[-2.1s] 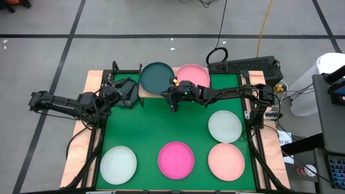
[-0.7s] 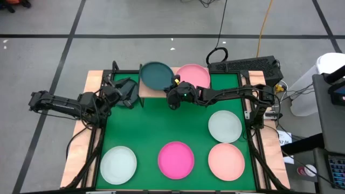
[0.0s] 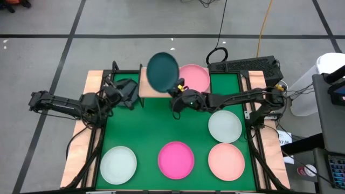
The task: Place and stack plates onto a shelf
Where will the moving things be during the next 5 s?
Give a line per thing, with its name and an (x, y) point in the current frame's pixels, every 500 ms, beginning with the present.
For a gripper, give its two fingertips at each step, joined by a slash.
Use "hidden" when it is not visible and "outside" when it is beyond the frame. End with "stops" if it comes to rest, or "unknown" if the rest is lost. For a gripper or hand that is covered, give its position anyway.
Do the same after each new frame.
dark teal plate: (163, 72) (188, 67) (192, 75) (191, 77) stops
robot's left gripper: (132, 79)/(137, 85) (134, 82)/(139, 87) (138, 84)/(143, 89) (138, 84)/(143, 89) (138, 84)/(143, 89) (138, 84)/(143, 89) (140, 87)/(144, 94) (164, 124)/(163, 131) (166, 139)/(165, 147) (167, 148)/(166, 155) (167, 150)/(165, 156)
robot's right gripper: (167, 90)/(167, 90) (189, 86)/(189, 86) (193, 92)/(193, 92) (194, 89)/(194, 87) (196, 92)/(197, 88) (197, 91)/(199, 85) (195, 99)/(197, 92) (205, 108)/(206, 100) stops

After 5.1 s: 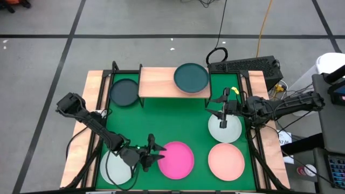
magenta plate: (176, 160) (176, 160) (176, 160) (176, 160) (176, 160) (175, 156) (174, 150) (175, 133) (181, 98) (187, 85) (191, 75)
robot's left gripper: (166, 150)/(165, 157) (165, 151)/(163, 157) (164, 152)/(162, 158) (162, 160)/(158, 165) (161, 164)/(157, 168) (162, 163)/(158, 167) (162, 163)/(162, 164) (164, 147)/(164, 148) (172, 114)/(172, 114) (175, 93)/(175, 94) (181, 89)/(181, 89)

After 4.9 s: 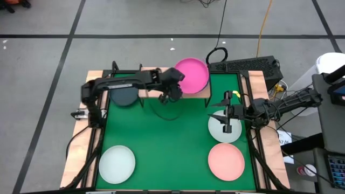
robot's left gripper: (179, 90)/(179, 90) (183, 86)/(182, 87) (182, 81)/(180, 84) (163, 68)/(163, 73) (153, 99)/(153, 104) (149, 103)/(149, 108) stops
robot's right gripper: (209, 114)/(209, 106) (209, 116)/(209, 108) (209, 116)/(209, 108) (207, 113)/(208, 106) (207, 113)/(208, 106) (209, 125)/(209, 118) (216, 133)/(216, 127) (220, 137)/(220, 131) (214, 139)/(214, 133) (212, 137)/(213, 132) (213, 135)/(213, 135)

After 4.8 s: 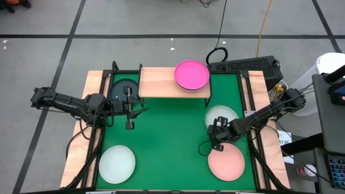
white plate: (222, 121) (217, 124) (197, 115) (177, 105) (172, 122) (168, 135) (168, 135) (168, 135) (169, 134) (171, 130) (172, 111)
robot's right gripper: (213, 135)/(213, 134) (214, 139)/(214, 139) (205, 143)/(205, 143) (185, 118)/(185, 118) (173, 103)/(173, 103) (177, 116)/(177, 116) (178, 142)/(177, 137) (181, 151)/(178, 144) (181, 146)/(179, 141) (180, 145)/(180, 145) (178, 133)/(178, 133)

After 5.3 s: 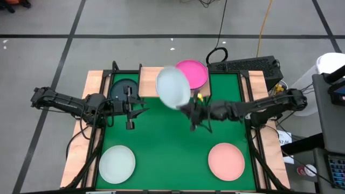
white plate: (173, 88) (163, 69) (158, 71) (156, 72) stops
robot's right gripper: (176, 107)/(176, 107) (165, 87)/(165, 87) (157, 90)/(157, 90) (161, 86)/(161, 86) (160, 92)/(160, 90) (159, 89)/(159, 84) (159, 92)/(159, 84) (178, 103)/(177, 93) (208, 122)/(206, 112) (212, 123)/(211, 113) (212, 123)/(211, 113)

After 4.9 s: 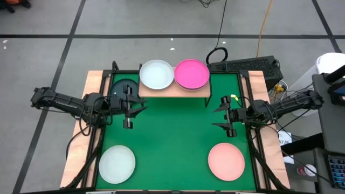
robot's left gripper: (147, 101)/(148, 107) (147, 98)/(147, 103) (144, 95)/(145, 99) (127, 101)/(129, 104) (125, 104)/(127, 107) (129, 104)/(131, 107) (129, 105)/(130, 108) (129, 106)/(131, 109) (130, 106)/(132, 109) (129, 111)/(129, 111) (130, 110)/(131, 112)

